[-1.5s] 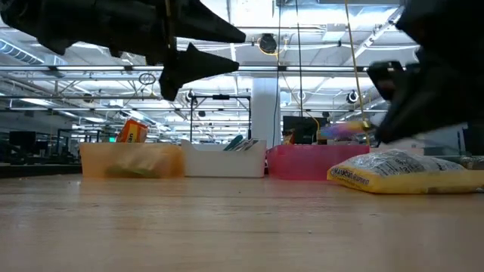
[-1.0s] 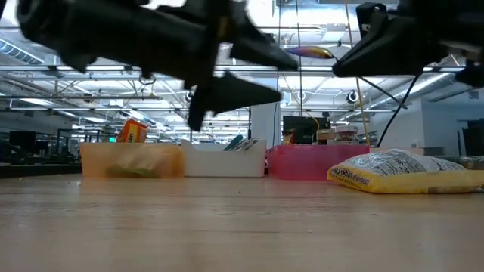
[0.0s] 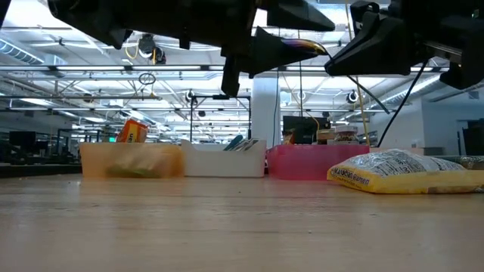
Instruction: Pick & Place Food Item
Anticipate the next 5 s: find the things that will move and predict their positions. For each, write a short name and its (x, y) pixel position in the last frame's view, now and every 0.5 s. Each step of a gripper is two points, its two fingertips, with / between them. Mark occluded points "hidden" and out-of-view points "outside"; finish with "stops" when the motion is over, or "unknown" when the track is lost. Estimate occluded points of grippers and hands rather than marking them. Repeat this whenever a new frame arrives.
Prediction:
iridescent metal spoon: (337, 66) (327, 76) (317, 85) (301, 32) (326, 6) (352, 3) (359, 3) (363, 2) (364, 2) (356, 3) (325, 12)
robot's left gripper: (318, 45)/(332, 19) (329, 44)/(331, 41) (308, 55)/(308, 54) outside outside outside outside outside outside outside outside
robot's right gripper: (326, 78)/(326, 78) (331, 83)/(331, 82) (339, 43)/(333, 42) outside outside/(366, 10) (385, 4)/(357, 22) outside/(361, 21) (387, 3)/(364, 19) (374, 12)/(374, 13) (373, 14)/(373, 14) (368, 21)/(368, 21)

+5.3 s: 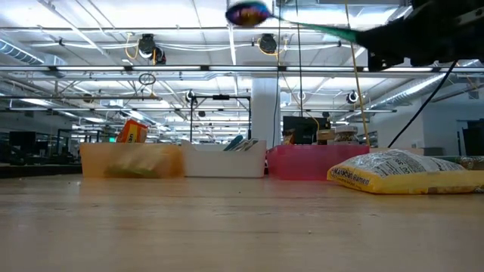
iridescent metal spoon: (293, 25) (280, 43) (255, 76) (228, 110) (221, 136) (221, 151) (222, 153) hidden hidden hidden hidden
robot's left gripper: outside outside (205, 20)/outside (216, 89)/(228, 74) (199, 105)/(206, 92) (196, 108)/(204, 97) (196, 108)/(204, 97) (196, 107)/(204, 96) (203, 98)/(214, 83) (226, 72)/(235, 44) (250, 54)/(263, 22)
robot's right gripper: (357, 41)/(357, 41) (329, 49)/(329, 49) (294, 59)/(294, 59) (259, 102)/(259, 102) (247, 127)/(247, 127) (246, 131)/(246, 131) (246, 132)/(247, 131) (252, 134)/(254, 132) (278, 99)/(272, 103) (378, 38)/(350, 53) (395, 60)/(365, 70)

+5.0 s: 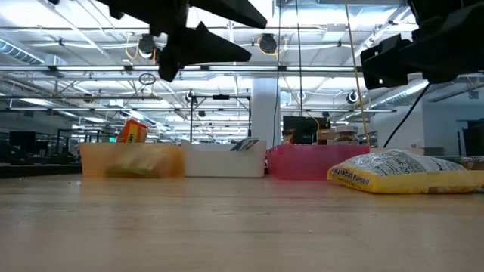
yellow Maruchan ramen packet: (406, 173) (406, 173) (406, 173) (406, 173) (403, 172) (402, 172) (400, 170) (362, 153) (351, 127) (344, 114) (345, 107)
robot's left gripper: (250, 54)/(263, 22) (259, 61)/(274, 34) (260, 69)/(275, 46) (260, 74)/(275, 53) (260, 77)/(275, 56) (260, 78)/(275, 59) (291, 11)/outside outside (336, 41)/(350, 22) (335, 42)/(350, 23) (324, 62)/(337, 48)
robot's right gripper: (395, 60)/(365, 70) (396, 63)/(367, 72) (434, 135)/(403, 133) (461, 170)/(426, 158) (442, 192)/(416, 177) (435, 191)/(434, 191) (427, 178)/(427, 178) (384, 134)/(384, 134) (369, 98)/(369, 98) (353, 63)/(353, 63) (345, 45)/(345, 45)

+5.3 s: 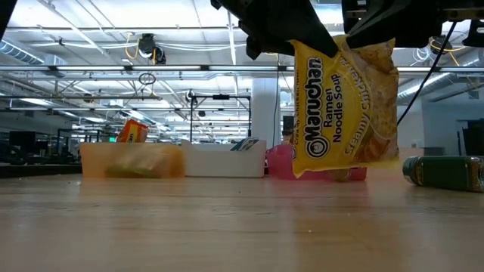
yellow Maruchan ramen packet: (345, 108) (341, 110) (298, 96) (209, 73) (155, 82) (128, 103) (122, 110) (125, 118) (120, 134) (118, 141) (119, 142)
robot's left gripper: (327, 58)/(333, 52) (333, 52)/(333, 52) (303, 42)/(303, 41) (206, 30)/(206, 30) (148, 53)/(149, 53) (123, 81)/(123, 81) (120, 85)/(120, 85) (127, 92)/(127, 92) (113, 117)/(113, 117) (110, 123)/(112, 124) (105, 126)/(113, 131)
robot's right gripper: (345, 45)/(345, 45) (345, 45)/(345, 45) (359, 25)/(338, 27) (385, 13)/(357, 21) (390, 42)/(363, 48) (389, 41)/(363, 47) (389, 41)/(363, 48) (389, 41)/(363, 48) (389, 41)/(363, 48) (389, 41)/(363, 48) (391, 46)/(364, 53)

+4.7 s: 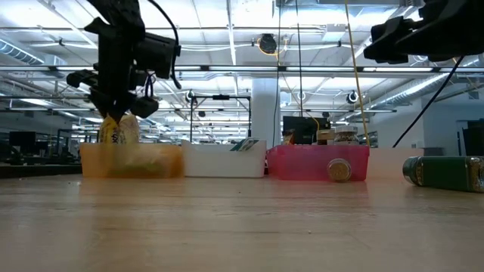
robot's left gripper: (110, 125)/(114, 126) (101, 124)/(115, 133) (120, 102)/(140, 105) (201, 63)/(216, 51) (275, 48)/(288, 31) (289, 26)/(303, 5) (288, 9)/outside outside (286, 1)/outside outside outside
robot's right gripper: (392, 51)/(366, 57) (390, 45)/(364, 52) (391, 45)/(364, 52) (391, 43)/(364, 50) (388, 31)/(362, 43) (379, 16)/(355, 33) (376, 78)/(352, 87) (388, 117)/(367, 123) (382, 29)/(364, 48) outside outside

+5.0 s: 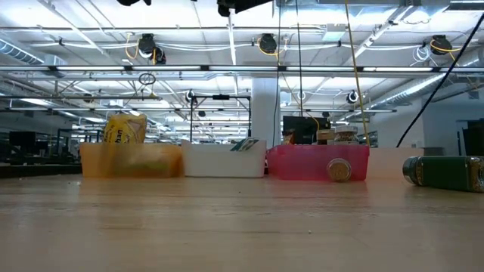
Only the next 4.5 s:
robot's right gripper: outside (402, 54)/(393, 76) (414, 74)/(406, 116) (405, 30)/(391, 89) (369, 42)/(362, 92) (363, 107)/(366, 126) (383, 104)/(382, 118) (390, 121)/(407, 133) (431, 143)/(452, 147) (443, 162)/(465, 162)

